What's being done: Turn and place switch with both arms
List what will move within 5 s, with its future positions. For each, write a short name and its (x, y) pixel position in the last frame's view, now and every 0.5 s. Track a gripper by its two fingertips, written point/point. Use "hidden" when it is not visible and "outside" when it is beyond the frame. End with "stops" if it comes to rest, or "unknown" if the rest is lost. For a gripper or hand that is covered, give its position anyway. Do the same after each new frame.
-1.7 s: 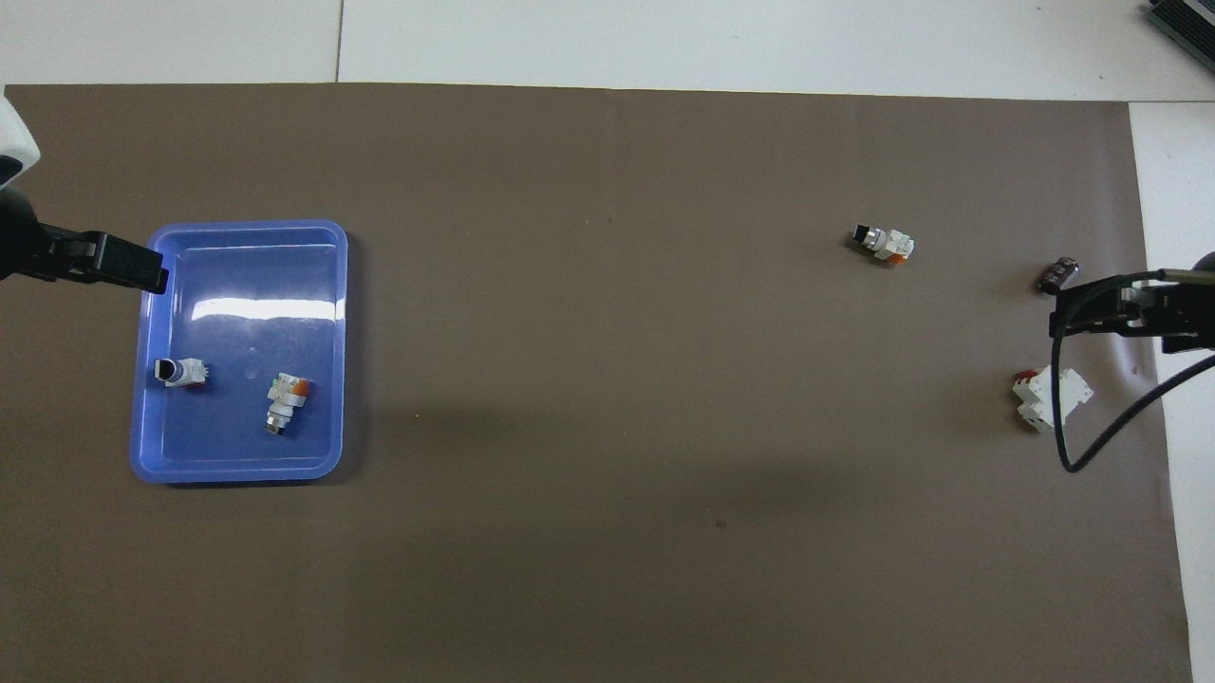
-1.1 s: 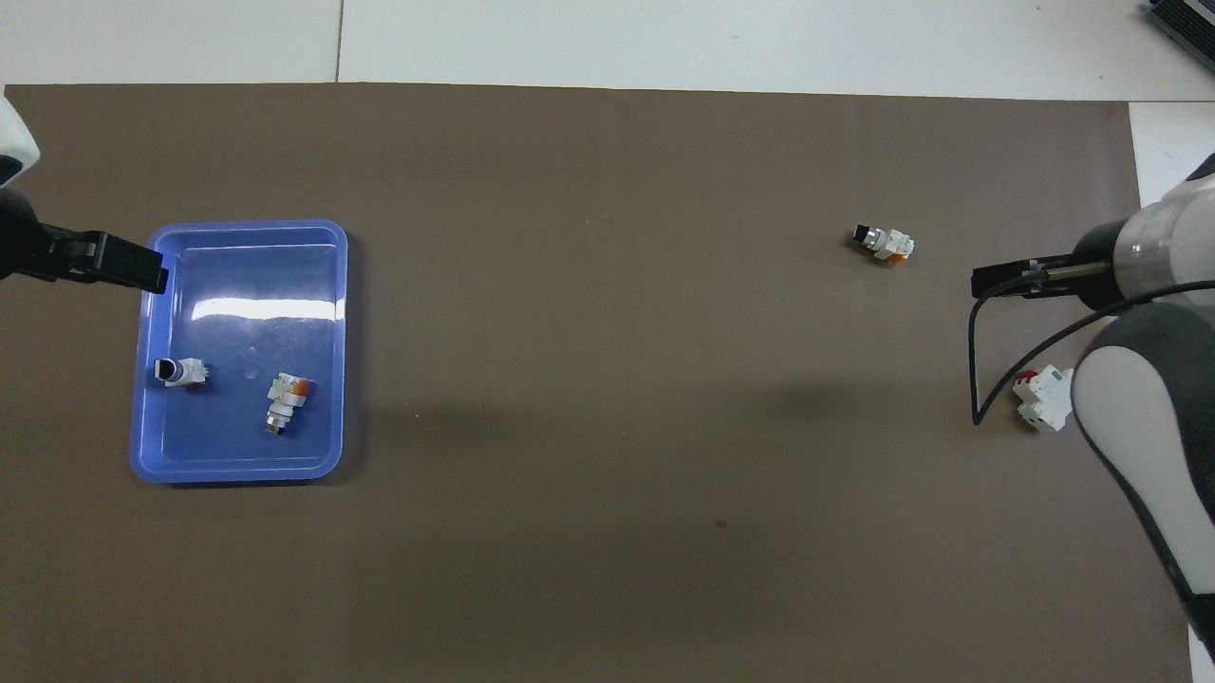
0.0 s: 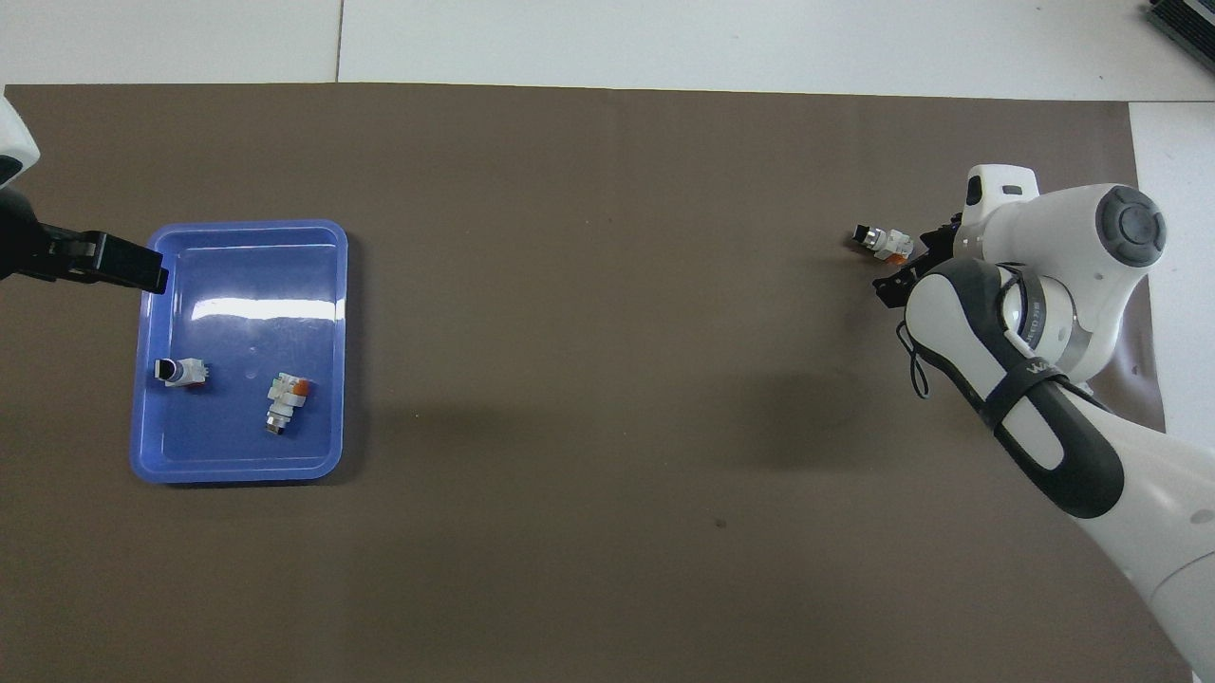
white rotary switch with black knob: (885, 243) (885, 243) (869, 242) (824, 224) (687, 243) (579, 269) (553, 281) (523, 296) (498, 307) stops
robot's left gripper: (156, 280)/(52, 269) (156, 280)/(52, 269) (156, 280)/(52, 269) (156, 280)/(52, 269) (156, 281)/(52, 269) (167, 282)/(64, 270) (264, 276)/(187, 278) (409, 255)/(359, 275) (433, 267)/(402, 292) (415, 270)/(396, 290) (428, 277)/(408, 296)
robot's right gripper: (921, 243)/(877, 286) (915, 231)/(873, 270) (885, 240)/(863, 262) (831, 221)/(821, 243) (680, 239)/(673, 267) (579, 261)/(569, 294) (561, 269)/(549, 305) (529, 276)/(519, 314) (498, 294)/(488, 332) stops

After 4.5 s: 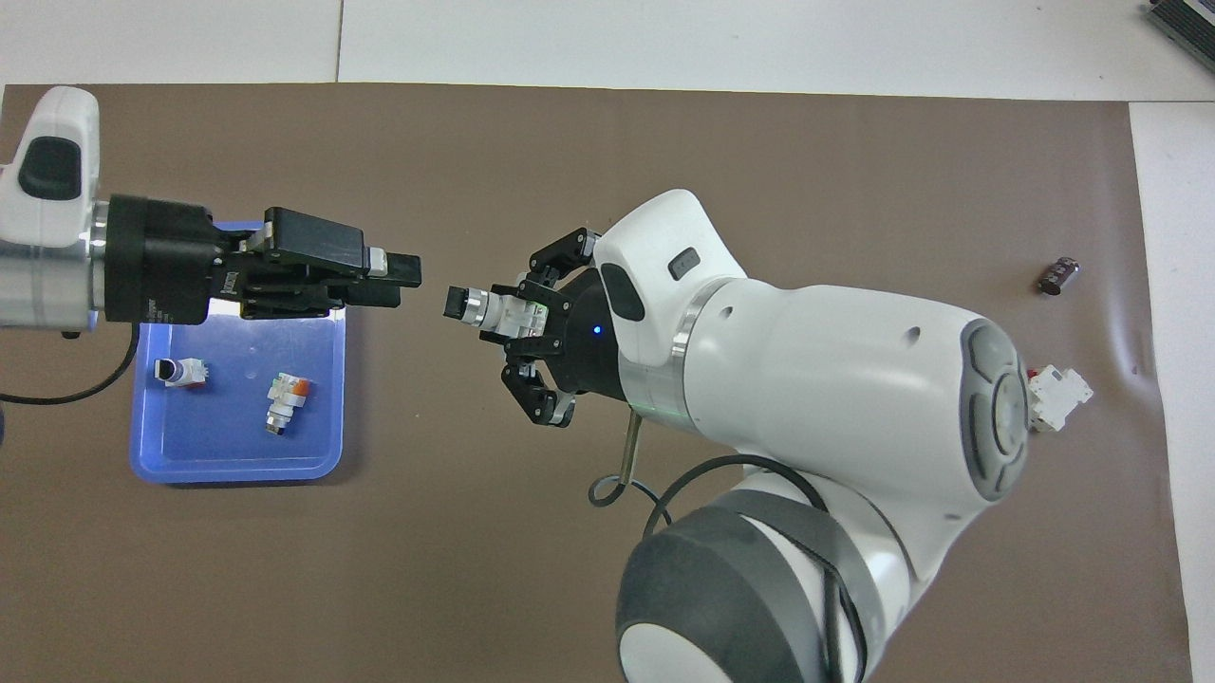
white rotary switch with black knob: (495, 311) (495, 311) (495, 311) (496, 311) (496, 311) (497, 311) (497, 311) (499, 310) (496, 307) (495, 307) (451, 304)
robot's left gripper: (416, 270)/(396, 291) (428, 278)/(409, 296) (465, 289)/(445, 305) (465, 294)/(451, 305) (458, 295)/(451, 300) (457, 295)/(452, 299) (457, 294)/(452, 301) (456, 291)/(452, 303) (451, 288)/(450, 302) (450, 289)/(449, 303) (405, 289)/(404, 302)
robot's right gripper: (499, 295)/(489, 333) (499, 295)/(489, 333) (499, 295)/(489, 333) (499, 296)/(489, 335) (499, 295)/(490, 333) (499, 295)/(490, 333) (500, 295)/(490, 333) (500, 293)/(490, 332) (498, 290)/(488, 329) (497, 291)/(487, 330) (517, 262)/(482, 360)

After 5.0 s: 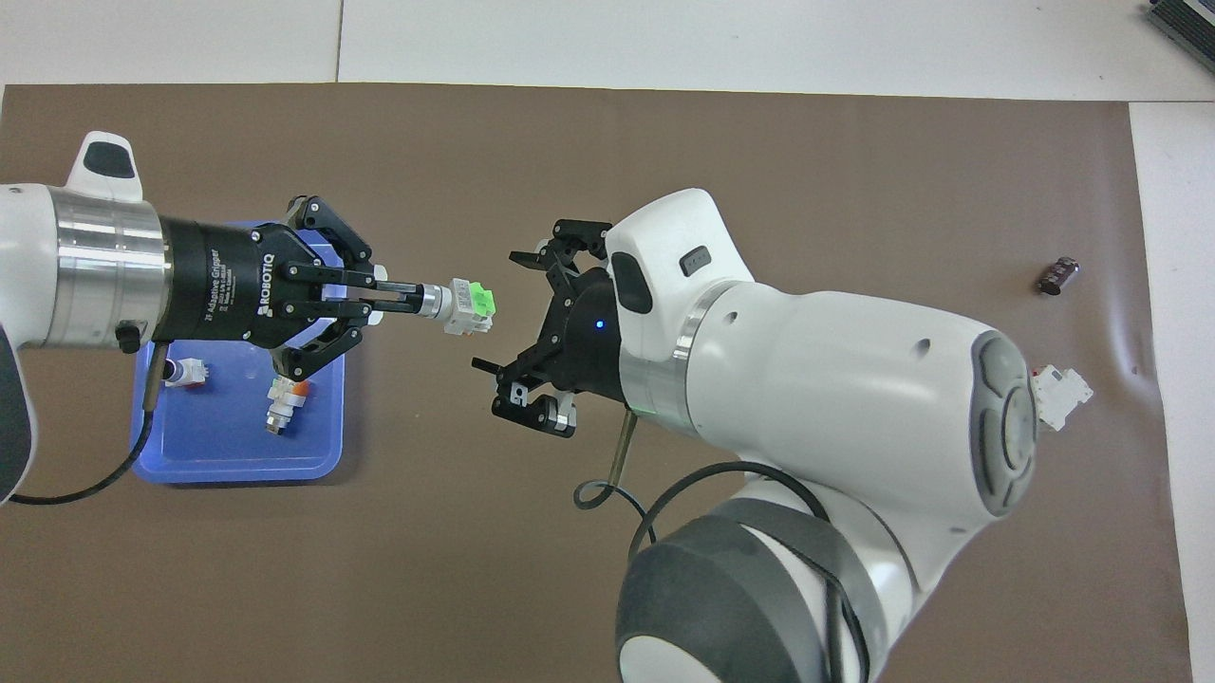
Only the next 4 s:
white rotary switch with black knob: (454, 304) (357, 335) (212, 367) (181, 376) (205, 381) (223, 386) stops
robot's left gripper: (406, 289)/(405, 302) (327, 316)/(323, 327) (177, 349)/(170, 356) (151, 361)/(143, 366) (184, 378)/(176, 382) (204, 346)/(170, 356) (216, 281)/(150, 289) (196, 318)/(121, 317) (174, 304)/(71, 300)
robot's right gripper: (516, 263)/(482, 359) (651, 188)/(602, 281) (808, 141)/(743, 216) (917, 208)/(833, 250) (1143, 250)/(1041, 265) (1189, 343)/(1078, 341) (1181, 348)/(1072, 346) (1187, 335)/(1076, 332) (1175, 333)/(1066, 325)

